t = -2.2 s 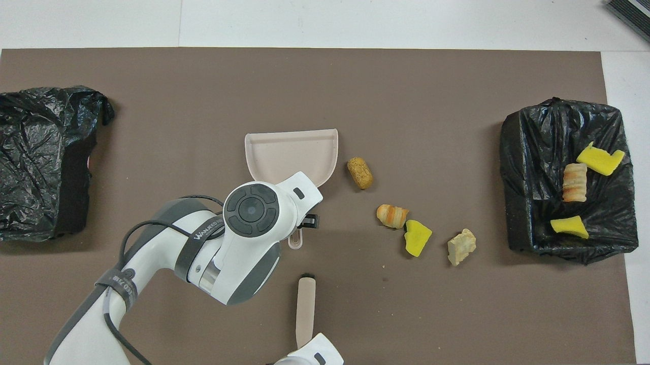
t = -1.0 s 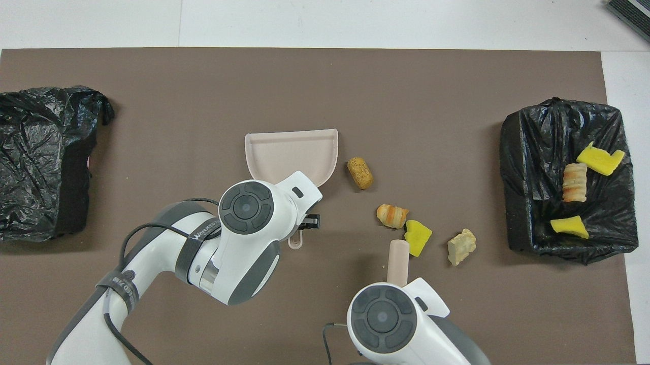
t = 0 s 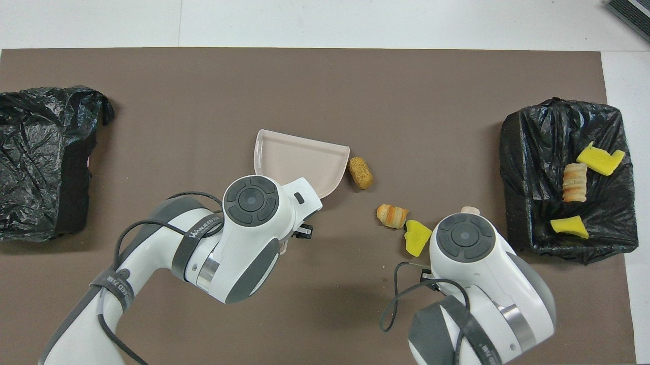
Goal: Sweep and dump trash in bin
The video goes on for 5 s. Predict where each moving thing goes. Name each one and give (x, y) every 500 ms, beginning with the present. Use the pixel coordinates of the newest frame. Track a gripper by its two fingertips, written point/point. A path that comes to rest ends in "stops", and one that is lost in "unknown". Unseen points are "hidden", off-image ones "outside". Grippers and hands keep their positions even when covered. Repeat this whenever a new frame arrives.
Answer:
beige dustpan: (299, 174) (299, 184) (303, 200) (307, 213) (305, 220) (302, 220) stops
beige hand brush: (460, 275) (473, 282) (437, 279) (388, 265) (351, 265) (354, 261) (388, 231) (368, 236) (348, 248) (366, 237) (389, 216)
brown nugget: (361, 172) (370, 184) (369, 183) (367, 175) (365, 171) (364, 171) (362, 171) (347, 181) hidden (342, 200) (342, 200)
orange striped bread roll: (392, 215) (392, 215) (391, 213) (378, 199) (353, 192) (352, 192) (352, 193) (343, 202) (321, 218) (318, 221) (317, 224)
yellow sponge scrap: (417, 237) (417, 237) (410, 235) (367, 217) (321, 198) (311, 199) (303, 198) (301, 198) stops
pale bread chunk: hidden (459, 246) (434, 247) hidden hidden hidden (329, 240) (327, 240) (313, 243) (309, 245) (307, 248)
robot's left gripper: (286, 231)/(273, 228) (263, 234)/(253, 225) (253, 232)/(246, 221) (247, 242)/(242, 229) (246, 244)/(243, 231) (245, 245)/(241, 232) (245, 249)/(240, 237) stops
robot's right gripper: (465, 294)/(453, 291) (481, 303)/(470, 299) (442, 301)/(431, 297) (390, 277)/(380, 273) (355, 286)/(345, 286) (364, 294)/(353, 297) (413, 245)/(403, 248) (402, 233)/(393, 237) (358, 266)/(348, 271) (370, 267)/(360, 271) (398, 231)/(388, 234)

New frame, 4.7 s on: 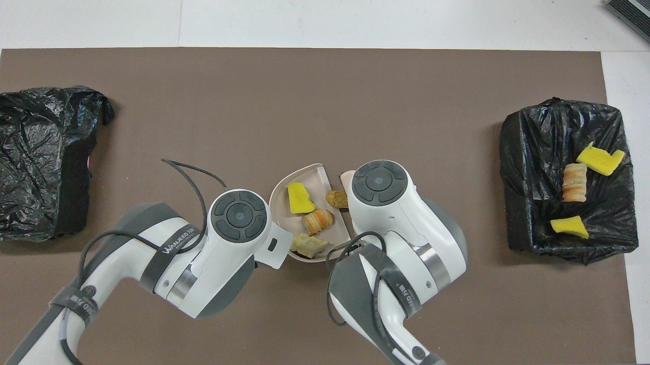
beige dustpan: (300, 216) (295, 219) (290, 222) (280, 221) (226, 212) (155, 196) (89, 179) (36, 172) (9, 175) (2, 180) hidden
beige hand brush: (375, 231) (378, 225) (346, 248) (370, 241) (326, 277) (306, 311) stops
brown nugget: (342, 200) (332, 203) (303, 211) (296, 209) (243, 198) (176, 180) (113, 163) (51, 157) (10, 164) (2, 174) (38, 172)
orange striped bread roll: (318, 221) (312, 227) (299, 235) (286, 234) (232, 226) (165, 211) (104, 194) (42, 186) hidden hidden (42, 209)
yellow sponge scrap: (301, 198) (294, 203) (282, 210) (269, 206) (211, 195) (141, 178) (76, 163) hidden hidden hidden hidden
pale bread chunk: (309, 245) (305, 250) (299, 257) (283, 256) (227, 252) (159, 240) (100, 223) (41, 214) hidden (1, 221) (12, 201)
robot's left gripper: (243, 246)/(239, 233) (239, 252)/(235, 239) (237, 253)/(233, 241) (221, 246)/(218, 233) (154, 239)/(151, 224) (67, 229)/(64, 212) outside outside outside outside outside
robot's right gripper: (387, 253)/(376, 257) (384, 239)/(375, 242) (347, 269)/(337, 272) (378, 255)/(368, 258) (353, 286)/(342, 287) (315, 335)/(304, 336) (314, 337)/(302, 339) (341, 290)/(300, 292) (443, 206)/(399, 217) (555, 159)/(504, 169) (628, 170)/(570, 171)

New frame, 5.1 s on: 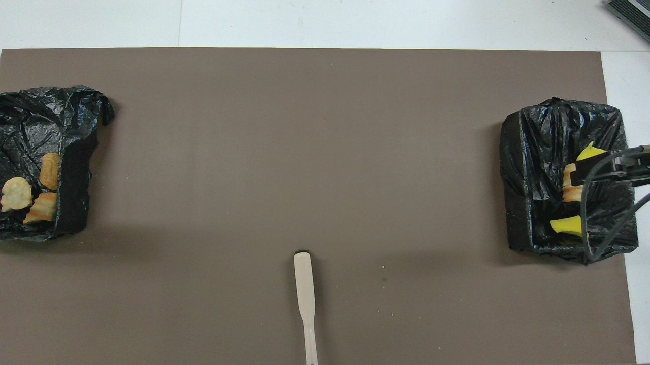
beige dustpan: hidden hidden hidden (6, 159) (66, 143) (132, 127) (193, 124) (248, 124) (283, 132) (296, 141) (299, 148)
robot's left gripper: outside outside outside outside outside (86, 185)/(70, 177) (177, 185)/(162, 180) (240, 185)/(226, 182) (285, 186)/(272, 186) (300, 197)/(286, 197) (304, 201)/(291, 201)
robot's right gripper: (633, 179)/(575, 178) (619, 187)/(563, 187) stops

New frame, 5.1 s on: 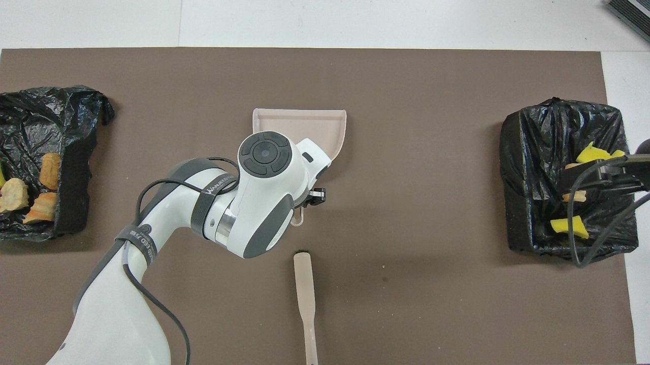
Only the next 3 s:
robot's left gripper: (304, 201)/(291, 201) (306, 202)/(291, 202) (308, 195)/(278, 196) (258, 177)/(216, 182) (166, 178)/(117, 177) (95, 162)/(36, 158) (56, 152)/outside

